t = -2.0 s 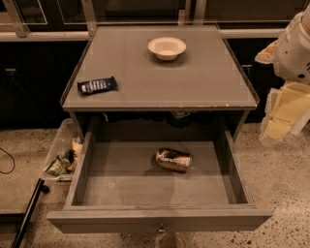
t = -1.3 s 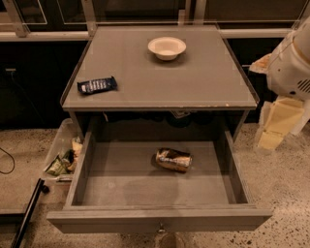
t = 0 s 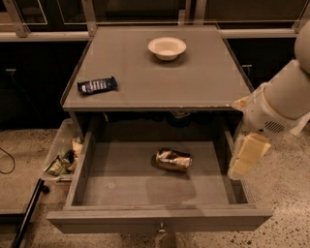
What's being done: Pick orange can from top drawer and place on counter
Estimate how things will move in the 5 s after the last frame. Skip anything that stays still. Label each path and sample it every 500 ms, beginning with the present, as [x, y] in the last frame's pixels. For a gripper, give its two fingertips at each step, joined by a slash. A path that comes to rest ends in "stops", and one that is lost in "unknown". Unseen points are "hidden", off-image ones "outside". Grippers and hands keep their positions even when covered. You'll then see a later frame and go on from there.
robot gripper: [233, 178]/[232, 105] [219, 178]/[221, 110] [205, 179]/[211, 115] [192, 180]/[201, 119] [181, 180]/[192, 124] [170, 180]/[183, 128] [166, 182]/[178, 131] [169, 184]/[178, 133] [170, 186]/[178, 135] [168, 176]/[173, 144] [167, 169]/[171, 149]

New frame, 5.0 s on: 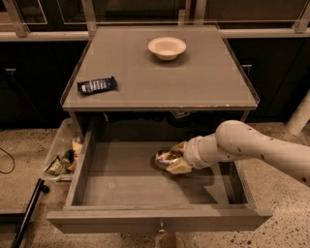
orange can: [173, 161] [173, 162] [173, 161] [178, 154] [186, 140] [194, 128] [201, 121] [198, 104] [196, 88] [194, 73] [193, 68]
robot gripper: [167, 169]/[171, 149] [167, 169]/[171, 149] [168, 169]/[172, 149] [173, 163]/[177, 142] [181, 150]/[185, 127] [188, 137]/[192, 113] [194, 129]/[198, 106] [193, 114]/[196, 89] [192, 98]/[194, 72] [190, 83]/[193, 57] [188, 76]/[192, 53]

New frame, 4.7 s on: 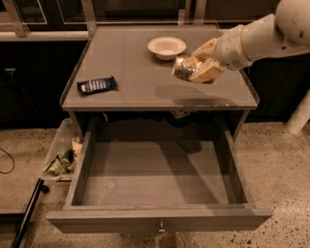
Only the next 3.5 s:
orange can: [193, 69] [193, 67] [191, 68] [188, 71] stops
robot gripper: [189, 79]/[192, 54] [188, 74]/[192, 53] [186, 74]/[190, 56] [183, 76]/[188, 59] [182, 76]/[188, 60] [183, 78]/[189, 59] [183, 84]/[194, 55] [183, 88]/[197, 53]

